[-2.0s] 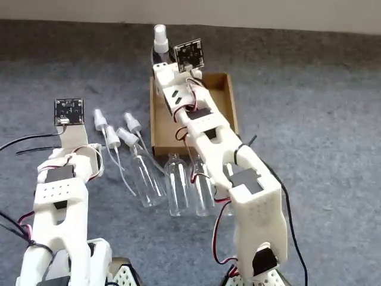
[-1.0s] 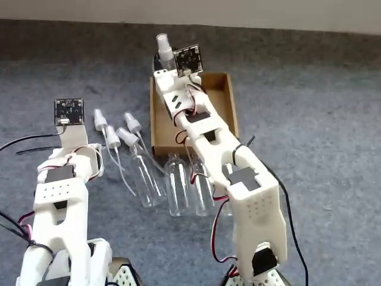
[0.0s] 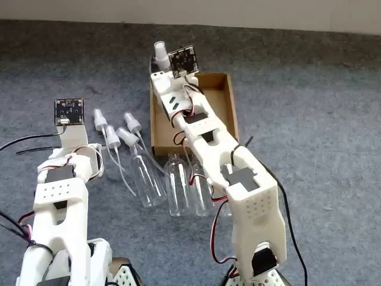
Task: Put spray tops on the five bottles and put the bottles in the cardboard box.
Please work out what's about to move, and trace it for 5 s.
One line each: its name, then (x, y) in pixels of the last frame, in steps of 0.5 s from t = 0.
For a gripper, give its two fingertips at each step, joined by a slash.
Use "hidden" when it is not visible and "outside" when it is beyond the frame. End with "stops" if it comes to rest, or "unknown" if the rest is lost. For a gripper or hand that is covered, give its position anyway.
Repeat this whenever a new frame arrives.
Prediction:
right gripper: (151, 57)/(174, 50) (146, 39)/(169, 33) (142, 2)/(167, 0) (179, 44)/(205, 36) (257, 63)/(284, 60) (257, 128)/(282, 126) (244, 164)/(268, 159) (233, 189)/(256, 181) (229, 189)/(251, 182) (220, 184)/(241, 178) (217, 185)/(236, 180)

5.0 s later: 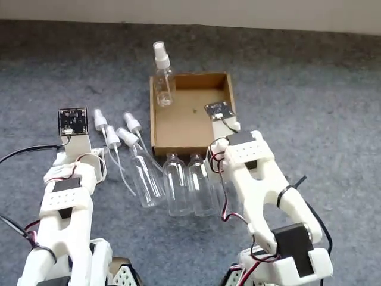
clear plastic bottle: (227, 186) hidden hidden hidden (299, 181) (293, 188) (291, 188) (290, 189) (291, 190) (293, 192) (293, 192)
right gripper: (217, 185)/(236, 180) (241, 185)/(261, 182) (266, 184)/(286, 185) (291, 184)/(311, 187) (290, 175)/(311, 178) (283, 182)/(304, 187) (282, 181)/(302, 187) (281, 184)/(301, 186) (281, 186)/(301, 186) (284, 186)/(304, 188) (284, 186)/(305, 189)

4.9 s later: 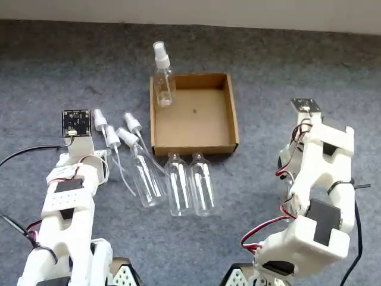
clear plastic bottle: (293, 192) (293, 192) (293, 192) (292, 189) (288, 175) hidden (285, 180) (281, 179) (246, 160) (199, 145) (195, 161)
white spray top with tube: (105, 132) (105, 132) (105, 132) (105, 132) (105, 132) (105, 132) (100, 132) (83, 116) (70, 100) (112, 95) (186, 71)
left gripper: (90, 171)/(95, 170) (90, 171)/(95, 170) (90, 172)/(95, 171) (86, 169)/(92, 168) (79, 145)/(89, 143) (82, 123)/(104, 118) (86, 120)/(104, 115) (76, 102)/(87, 100) (63, 78)/(78, 77) (109, 59)/(131, 62) (192, 36)/(213, 43)
right gripper: (284, 186)/(305, 189) (284, 186)/(305, 189) (284, 185)/(305, 189) (283, 182)/(304, 186) (278, 171)/(300, 171) (274, 174)/(297, 171) (273, 175)/(296, 171) (269, 173)/(293, 169) (233, 152)/(258, 145) (184, 137)/(210, 124) (179, 153)/(206, 136)

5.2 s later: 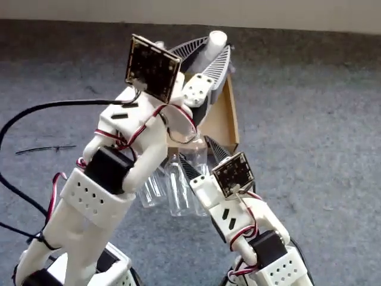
clear plastic bottle: (195, 162) (195, 162) (196, 163) (197, 162) (197, 161) (198, 160) (200, 156) stops
white spray top with tube: (204, 71) (208, 81) (195, 104) (194, 114) (194, 123) (193, 132) (197, 125) (199, 122) stops
left gripper: (210, 37)/(230, 45) (213, 52)/(231, 61) (195, 80)/(212, 88) (191, 91)/(209, 97) (187, 101)/(206, 107) (183, 111)/(202, 117) (179, 103)/(201, 109) (179, 91)/(196, 95) (190, 88)/(198, 90) (203, 92)/(207, 94) (205, 94)/(210, 96)
right gripper: (179, 153)/(205, 136) (179, 153)/(205, 136) (179, 157)/(204, 137) (181, 158)/(205, 136) (183, 159)/(206, 134) (185, 160)/(207, 133) (186, 149)/(211, 129) (186, 143)/(213, 128) stops

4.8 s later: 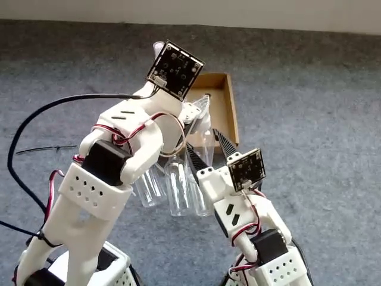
clear plastic bottle: (201, 154) (200, 154) (201, 154) (201, 154) (201, 154) (195, 134) (183, 110) (170, 97) (170, 113) (168, 113) (165, 106)
white spray top with tube: (202, 122) (201, 122) (202, 122) (201, 122) (201, 122) (194, 101) (179, 77) (166, 67) (166, 86) (163, 88) (161, 80)
left gripper: (205, 94)/(210, 95) (205, 94)/(210, 96) (202, 92)/(207, 94) (205, 84)/(210, 86) (156, 99)/(161, 102) (115, 141)/(120, 143) (105, 166)/(111, 166) (99, 171)/(104, 172) stops
right gripper: (187, 142)/(214, 129) (186, 143)/(213, 129) (187, 142)/(214, 129) (187, 142)/(213, 128) (186, 142)/(213, 128) (180, 124)/(206, 109) (168, 100)/(193, 86) (156, 89)/(180, 75) (155, 104)/(178, 91) (153, 105)/(176, 91) (151, 96)/(174, 83)

